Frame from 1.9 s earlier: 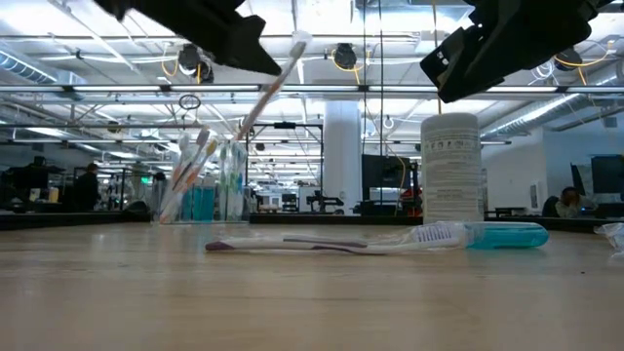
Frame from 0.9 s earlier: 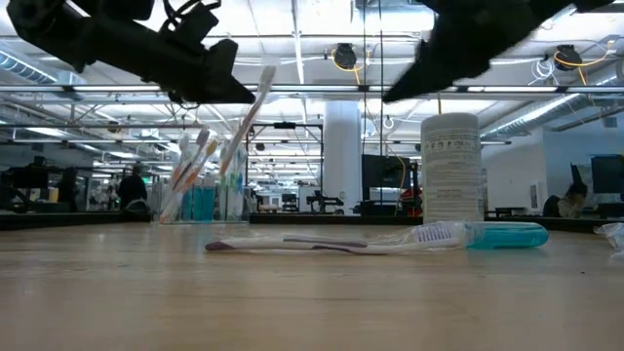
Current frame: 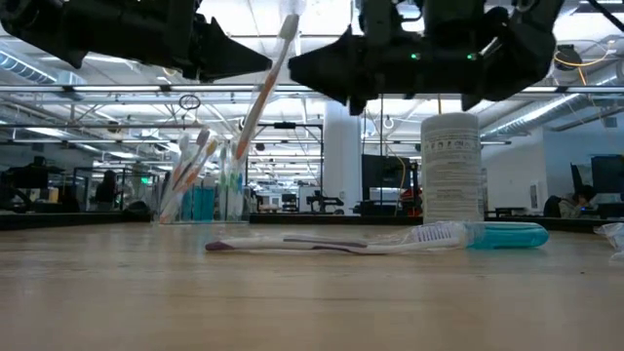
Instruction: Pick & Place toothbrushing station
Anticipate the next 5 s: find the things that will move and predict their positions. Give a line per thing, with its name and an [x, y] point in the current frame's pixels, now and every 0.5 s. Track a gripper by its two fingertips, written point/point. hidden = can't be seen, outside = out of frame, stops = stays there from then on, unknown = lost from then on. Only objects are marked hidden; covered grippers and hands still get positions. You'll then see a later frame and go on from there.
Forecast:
wrapped orange and white toothbrush: [265, 91] [265, 94] [265, 98] [263, 101] [258, 104] [252, 116] [247, 143] [242, 170] stops
robot's left gripper: [272, 63]/[272, 62] [271, 64]/[271, 64] [271, 65]/[271, 65] [267, 79]/[270, 74] [244, 35]/[251, 30] [220, 46]/[229, 49] [208, 46]/[218, 55] [208, 46]/[218, 55] [208, 46]/[218, 55] [207, 47]/[219, 55] [214, 45]/[224, 51]
robot's right gripper: [296, 69]/[299, 78] [280, 65]/[284, 73] [281, 70]/[282, 72] [283, 87]/[284, 88] [286, 94]/[286, 95] [262, 85]/[263, 85] [256, 126]/[257, 126] [261, 151]/[263, 152] [261, 150]/[262, 151] [257, 151]/[260, 151] [255, 148]/[264, 151]

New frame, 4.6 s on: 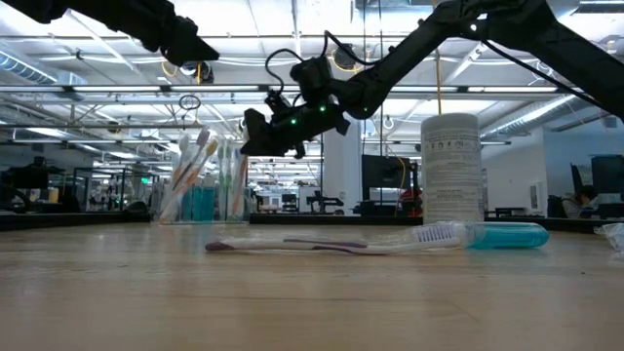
wrapped purple and white toothbrush: [336, 242] [336, 242] [336, 242] [336, 242] [336, 242] [336, 242] [336, 242] [337, 241] [303, 174] [263, 91] [234, 103]
robot's left gripper: [208, 47]/[219, 55] [213, 47]/[224, 53] [226, 43]/[235, 37] [235, 60]/[238, 45] [284, 74]/[284, 51] [405, 115]/[415, 91] [393, 218]/[405, 216] [382, 245]/[384, 246] [348, 184]/[347, 185] [299, 56]/[299, 56] [264, 80]/[264, 80]
robot's right gripper: [256, 151]/[260, 152] [256, 142]/[266, 145] [290, 131]/[298, 135] [350, 120]/[356, 126] [443, 170]/[442, 176] [420, 125]/[420, 137] [420, 126]/[419, 138] [423, 131]/[422, 143] stops

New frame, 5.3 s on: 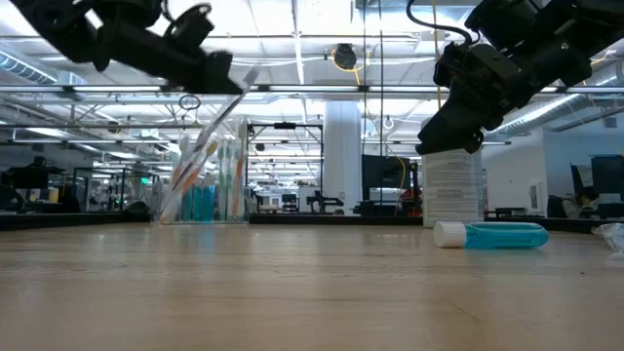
wrapped purple and white toothbrush: [215, 125] [178, 138] [175, 135] [183, 148] [186, 168] [186, 176] [183, 177] [187, 175] stops
robot's left gripper: [246, 88]/[246, 88] [191, 114]/[192, 114] [190, 113]/[190, 113] [197, 129]/[198, 130] [195, 154]/[195, 154] [191, 166]/[193, 167] [185, 171]/[188, 173] [179, 163]/[194, 171] [183, 119]/[200, 121] [196, 75]/[212, 74] [196, 74]/[212, 73]
robot's right gripper: [423, 131]/[423, 143] [423, 131]/[423, 144] [423, 131]/[423, 143] [423, 131]/[422, 143] [423, 131]/[422, 143] [423, 131]/[422, 143] [412, 125]/[414, 135] [406, 104]/[406, 120] [374, 21]/[369, 51] [382, 66]/[391, 92] [604, 162]/outside

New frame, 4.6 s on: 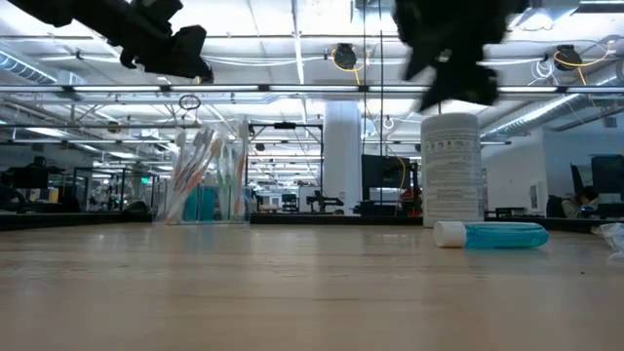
wrapped blue and white toothbrush: [616, 239] [611, 244] [604, 247] [592, 245] [579, 243] [485, 167] [347, 57] [272, 94] [248, 117] [247, 135] [246, 154]
small blue mouthwash bottle: [491, 235] [491, 235] [491, 235] [491, 235] [491, 236] [474, 235] [437, 234] stops
robot's left gripper: [196, 75]/[212, 74] [196, 74]/[212, 74] [198, 72]/[213, 71] [198, 72]/[213, 72] [198, 72]/[213, 72] [200, 72]/[215, 71] [205, 65]/[219, 64] [208, 48]/[222, 46] [168, 35]/[186, 37] [170, 27]/[187, 28] [171, 24]/[188, 25]
robot's right gripper: [406, 78]/[418, 104] outside [579, 222]/[617, 229] [532, 217]/[563, 224] [532, 231]/[539, 233] [441, 169]/[441, 170] [368, 27]/[368, 27] [281, 61]/[281, 61] [267, 80]/[267, 80] [279, 98]/[279, 98] [268, 133]/[268, 133]

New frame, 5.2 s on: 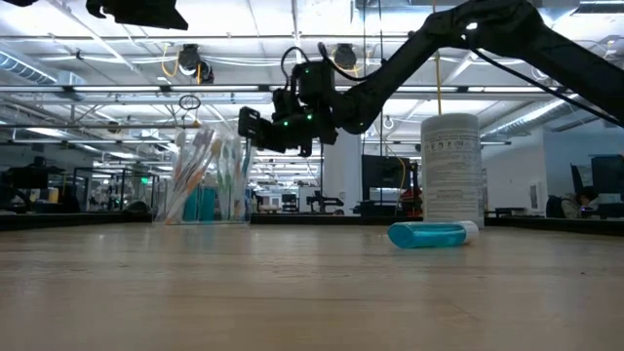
wrapped blue and white toothbrush: [246, 161] [241, 169] [238, 173] stops
robot's left gripper: [171, 24]/[188, 25] [171, 24]/[188, 25] [171, 25]/[188, 26] [173, 17]/[189, 16] [174, 8]/outside outside outside outside outside outside outside
robot's right gripper: [267, 142]/[267, 142] [253, 155]/[254, 155] [248, 152]/[256, 156] [257, 136]/[269, 140] [310, 135]/[321, 139] [375, 125]/[379, 130] outside/[613, 126] outside outside outside [523, 128]/[523, 128]

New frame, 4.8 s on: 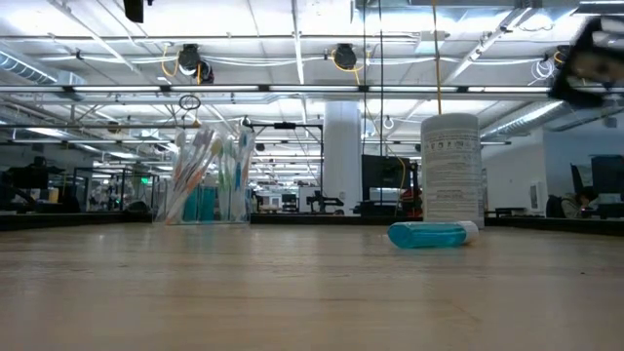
second wrapped orange toothbrush: hidden [359, 163] [320, 143] [326, 153] [332, 162] [340, 164] [281, 129] [219, 115] [193, 122] [178, 128] [179, 135]
robot's left gripper: outside [255, 24]/outside [333, 115]/[341, 80] [353, 135]/[363, 105] [358, 121]/[358, 120] [358, 120]/[358, 119] [303, 105]/[304, 104] [226, 81]/[226, 81] [183, 90]/[183, 90] [172, 108]/[172, 108] [180, 104]/[180, 104]
robot's right gripper: outside [403, 126]/[403, 126] [365, 113]/[365, 113] [369, 114]/[369, 114] [369, 113]/[368, 111] [367, 107]/[361, 97] [366, 115]/[359, 100] [366, 115]/[359, 99] [366, 114]/[358, 98] [360, 93]/[353, 80] [356, 75]/[350, 65]

